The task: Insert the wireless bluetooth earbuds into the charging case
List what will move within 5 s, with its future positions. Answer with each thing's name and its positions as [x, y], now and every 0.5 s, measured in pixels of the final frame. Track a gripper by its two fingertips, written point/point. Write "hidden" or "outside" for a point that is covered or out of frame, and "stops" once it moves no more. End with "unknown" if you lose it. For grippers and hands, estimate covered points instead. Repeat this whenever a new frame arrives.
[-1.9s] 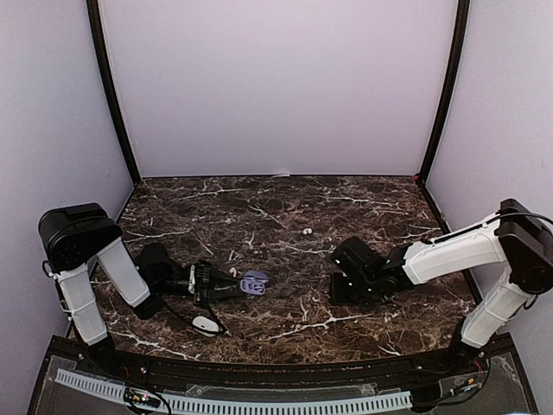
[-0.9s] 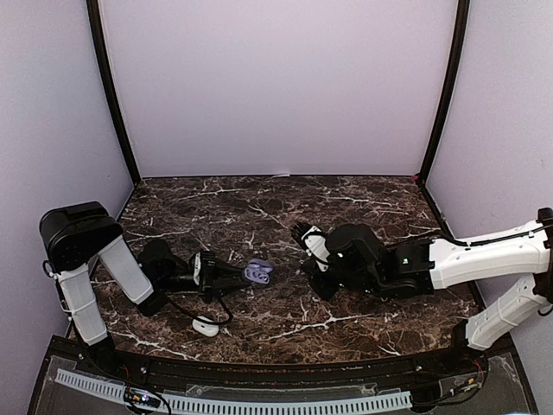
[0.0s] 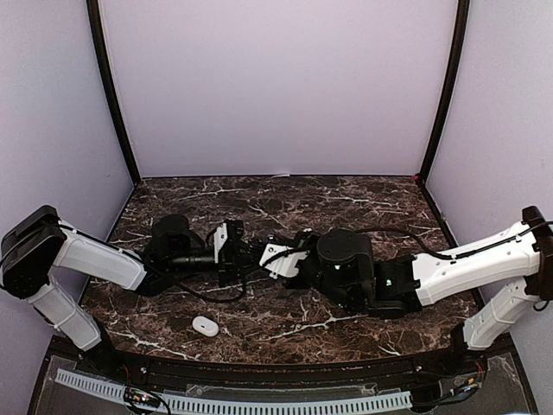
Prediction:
robot's right gripper: [274, 240]/[275, 238] [275, 243]/[276, 241] [275, 242]/[276, 240] [272, 248]/[273, 246] [268, 258]/[272, 245] [270, 265]/[276, 245] [306, 219]/[311, 214] [294, 254]/[297, 252] [287, 256]/[290, 254] [283, 254]/[286, 252] [281, 254]/[283, 252]

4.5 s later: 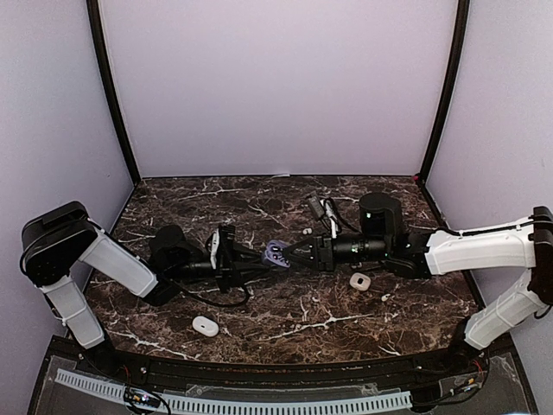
purple charging case: [276, 253] [276, 254] [276, 254] [277, 254] [277, 256] [278, 258] [278, 258] [277, 258] [277, 258] [277, 256] [275, 265]
purple earbud: [276, 249] [275, 250] [274, 251] [273, 252] [273, 255] [273, 258] [272, 258] [271, 258] [271, 258] [271, 258] [268, 267]
robot's left gripper: [268, 258]/[268, 269] [268, 259]/[268, 269] [268, 258]/[268, 269] [268, 260]/[268, 270] [268, 261]/[268, 272] [268, 262]/[268, 273] [268, 262]/[268, 272] [268, 261]/[268, 272] [268, 263]/[268, 273] [267, 260]/[267, 271] [265, 267]/[262, 278]
robot's right gripper: [283, 254]/[286, 252] [281, 254]/[283, 252] [278, 255]/[281, 253] [276, 257]/[278, 254] [277, 259]/[280, 255] [280, 249]/[282, 246] [272, 258]/[273, 257] [275, 254]/[276, 253] [272, 257]/[272, 257] [287, 242]/[289, 238] [285, 254]/[285, 254]

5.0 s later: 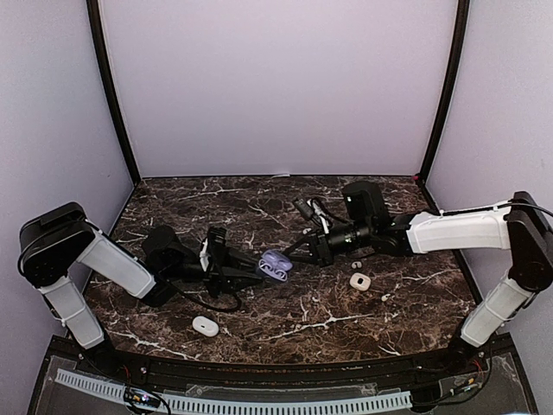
purple charging case: [275, 265] [264, 254] [219, 222] [197, 239] [192, 249] [192, 249] [192, 249] [192, 249] [192, 249] hidden hidden
white oval charging case: [206, 326] [206, 326] [206, 326] [206, 326] [206, 326] [206, 326] [206, 326] [222, 318] [287, 291] [294, 284] [295, 286]
robot's left gripper: [264, 268]/[262, 279] [258, 255]/[258, 263] [219, 227]/[223, 230] [185, 243]/[189, 239] [179, 258]/[193, 244] [151, 249]/[171, 233] [151, 252]/[170, 237] [165, 253]/[180, 242] [193, 257]/[206, 251] [206, 255]/[219, 252] [209, 247]/[222, 248]
robot's right gripper: [284, 256]/[284, 256] [283, 258]/[283, 257] [299, 236]/[300, 235] [303, 235]/[304, 234] [292, 259]/[301, 249] [225, 331]/[237, 298] [208, 339]/[216, 317] [221, 329]/[226, 317] [286, 299]/[294, 290] [289, 291]/[312, 273] [321, 273]/[353, 262]

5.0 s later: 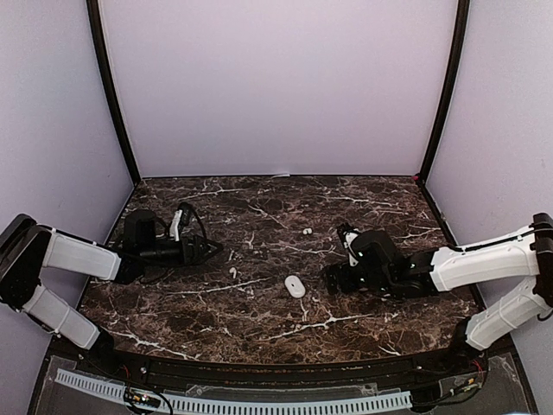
white oval charging case: [295, 286] [295, 286] [295, 286] [295, 286] [295, 286] [295, 286] [295, 286] [295, 286] [295, 286] [290, 278] [280, 259]
robot's right gripper: [321, 273]/[353, 262] [351, 275]/[381, 274] [356, 275]/[382, 278] [342, 266]/[363, 266] [296, 287]/[315, 276] [286, 293]/[302, 282] [285, 292]/[302, 281] [276, 276]/[296, 263] [278, 278]/[298, 268] [283, 289]/[300, 280] [282, 284]/[293, 277]

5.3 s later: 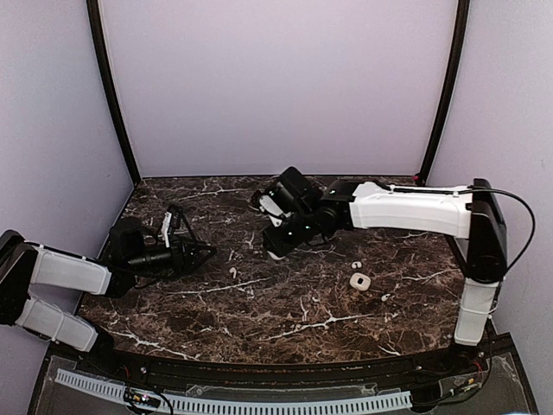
white oval charging case: [275, 249] [267, 214] [266, 193] [263, 184] [258, 186] [261, 188] [267, 188] [264, 242] [252, 344] stops
robot's left gripper: [205, 244]/[215, 251] [210, 216]/[207, 214] [238, 201]/[219, 191] [260, 200]/[241, 183] [261, 194]/[241, 177] [260, 196]/[245, 183] [259, 197]/[251, 190] [260, 198]/[242, 185] [257, 206]/[240, 193] [227, 233]/[221, 226] [227, 256]/[226, 255]
robot's right gripper: [266, 246]/[277, 239] [262, 219]/[270, 205] [263, 194]/[271, 176] [258, 195]/[266, 176] [258, 194]/[266, 175] [260, 191]/[267, 173] [271, 198]/[278, 180] [271, 212]/[277, 196] [270, 215]/[276, 201] [274, 263]/[281, 248] [256, 280]/[261, 263]

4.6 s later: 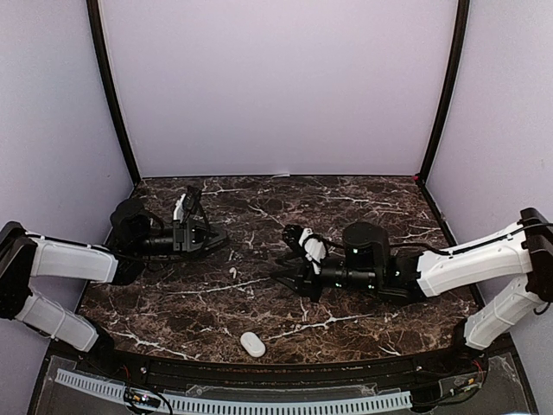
robot's left gripper: [229, 241]/[225, 235] [227, 259]/[225, 259] [227, 266]/[228, 269] [227, 265]/[228, 269] [222, 268]/[227, 272] [229, 294]/[237, 300] [222, 306]/[236, 311] [210, 297]/[223, 296] [208, 294]/[220, 294] [207, 295]/[219, 294] [206, 295]/[215, 294]
robot's right gripper: [271, 275]/[277, 262] [246, 273]/[250, 257] [226, 275]/[229, 264] [227, 273]/[228, 273] [272, 255]/[272, 255] [291, 306]/[297, 285] [278, 328]/[285, 306] [258, 350]/[272, 330] [252, 354]/[267, 335] [244, 353]/[258, 336] [252, 348]/[261, 336]

